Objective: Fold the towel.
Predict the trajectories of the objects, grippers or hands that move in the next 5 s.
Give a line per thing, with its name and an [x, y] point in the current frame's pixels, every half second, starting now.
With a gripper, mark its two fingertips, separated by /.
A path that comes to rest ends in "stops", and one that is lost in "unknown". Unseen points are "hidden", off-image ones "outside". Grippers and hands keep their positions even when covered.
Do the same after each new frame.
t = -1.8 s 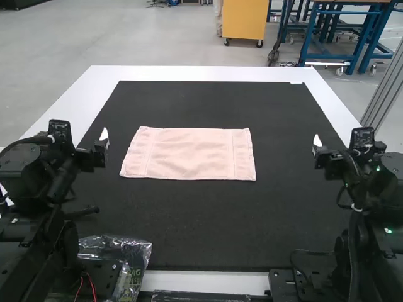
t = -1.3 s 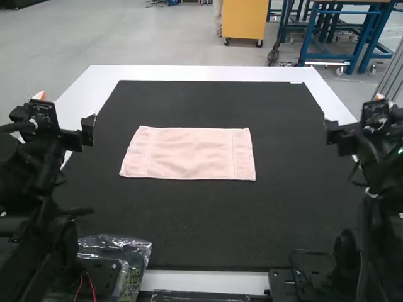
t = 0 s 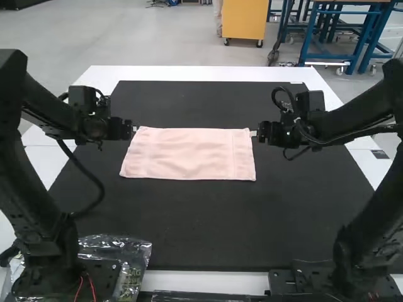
pink towel: [190, 154] [190, 154] [190, 154] [190, 154] [190, 153] [192, 150] [191, 153] [191, 161] stops
robot's left gripper: [110, 131]/[135, 128] [115, 145]/[139, 144] [118, 138]/[141, 137] [121, 138]/[142, 137] [135, 136]/[135, 136] [134, 123]/[134, 123] [128, 130]/[128, 130] [122, 148]/[122, 148] [101, 153]/[126, 153] [90, 140]/[115, 137] [91, 137]/[116, 135]
robot's right gripper: [251, 133]/[272, 133] [243, 133]/[263, 132] [239, 133]/[258, 131] [234, 137]/[252, 134] [243, 137]/[244, 137] [250, 127]/[250, 127] [253, 133]/[253, 133] [256, 151]/[256, 151] [245, 162]/[264, 160] [237, 164]/[256, 160] [239, 160]/[259, 156]

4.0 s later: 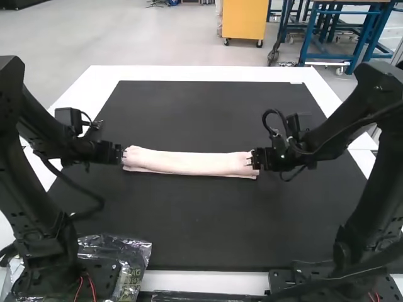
pink towel: [190, 163] [190, 163] [190, 163] [192, 162] [197, 159] [195, 156] [186, 157] [177, 157] [172, 157] stops
robot's left gripper: [101, 153]/[126, 153] [90, 140]/[115, 137] [91, 137]/[116, 135] [91, 139]/[116, 136] [90, 139]/[115, 136] [89, 136]/[115, 134] [90, 141]/[115, 138] [91, 143]/[116, 141] [83, 145]/[109, 142] [58, 146]/[86, 140] [58, 147]/[87, 141]
robot's right gripper: [245, 162]/[264, 160] [237, 164]/[256, 160] [239, 160]/[259, 156] [249, 159]/[249, 159] [256, 128]/[256, 128] [228, 134]/[228, 134] [195, 140]/[195, 140] [169, 143]/[169, 143] [155, 142]/[155, 142] [120, 142]/[134, 139] [151, 127]/[151, 127]

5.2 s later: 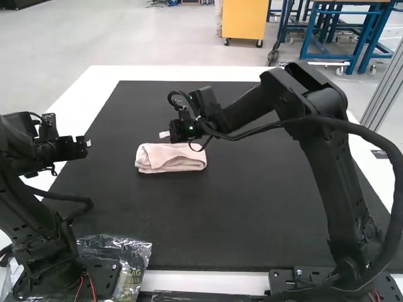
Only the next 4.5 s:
robot's left gripper: [60, 147]/[88, 141] [64, 148]/[92, 142] [69, 146]/[96, 140] [79, 109]/[105, 104] [92, 45]/[122, 41] [43, 11]/[83, 9] [2, 20]/[54, 26] [49, 88]/[91, 89] [68, 137]/[104, 136] [67, 137]/[103, 136]
robot's right gripper: [159, 133]/[159, 133] [161, 143]/[161, 143] [161, 154]/[161, 154] [164, 103]/[170, 103] outside outside outside [335, 116]/[377, 118] [325, 143]/[363, 145] [319, 144]/[357, 145]

